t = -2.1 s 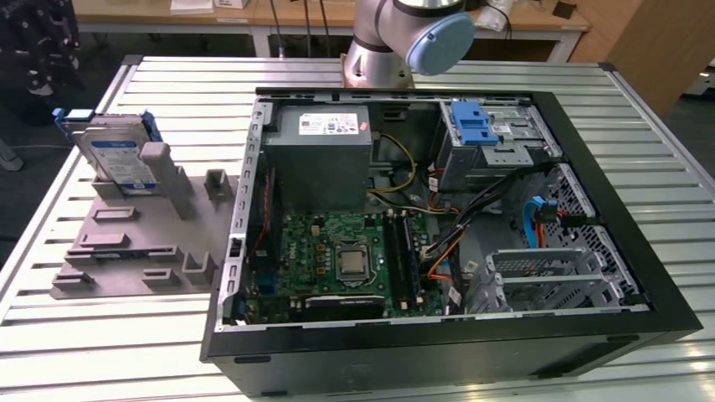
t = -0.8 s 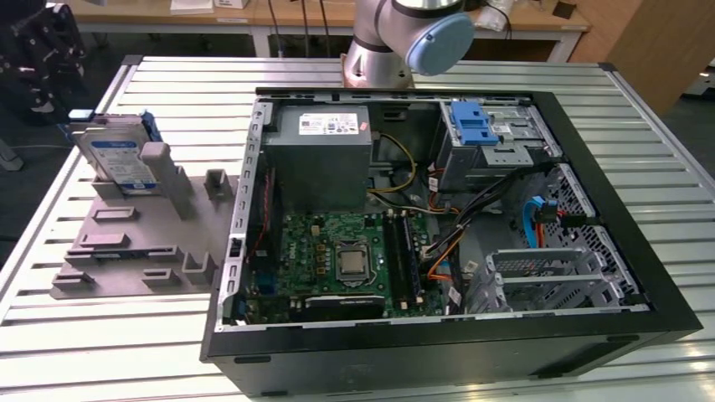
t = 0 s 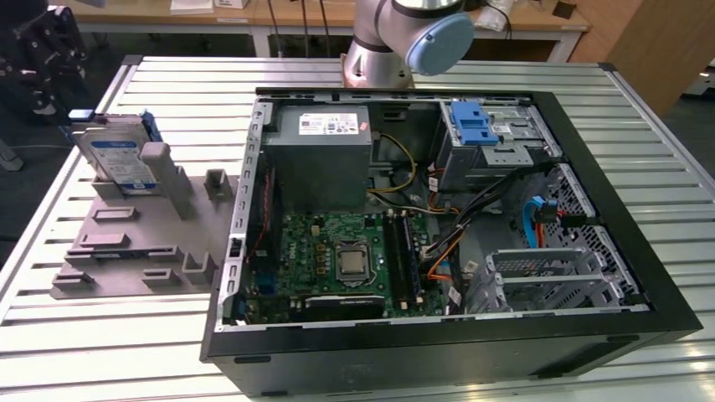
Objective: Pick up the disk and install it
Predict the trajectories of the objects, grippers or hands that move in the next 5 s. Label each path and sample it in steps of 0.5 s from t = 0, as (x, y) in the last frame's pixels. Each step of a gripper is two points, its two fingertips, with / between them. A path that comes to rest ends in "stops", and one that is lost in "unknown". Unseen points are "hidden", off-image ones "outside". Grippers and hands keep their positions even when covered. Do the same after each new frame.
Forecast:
gripper: (84, 100)/(64, 125) (88, 105)/(69, 130) (89, 108)/(71, 133) (92, 113)/(74, 138) (93, 117)/(77, 139) (93, 120)/(80, 138) stops

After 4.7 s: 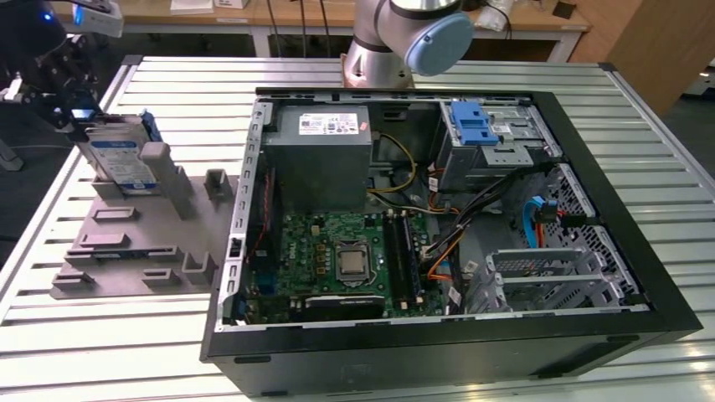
gripper: (96, 120)/(81, 141) (97, 123)/(82, 144) (99, 126)/(84, 147) (100, 128)/(85, 149) (99, 130)/(87, 147) (98, 132)/(89, 146) stops

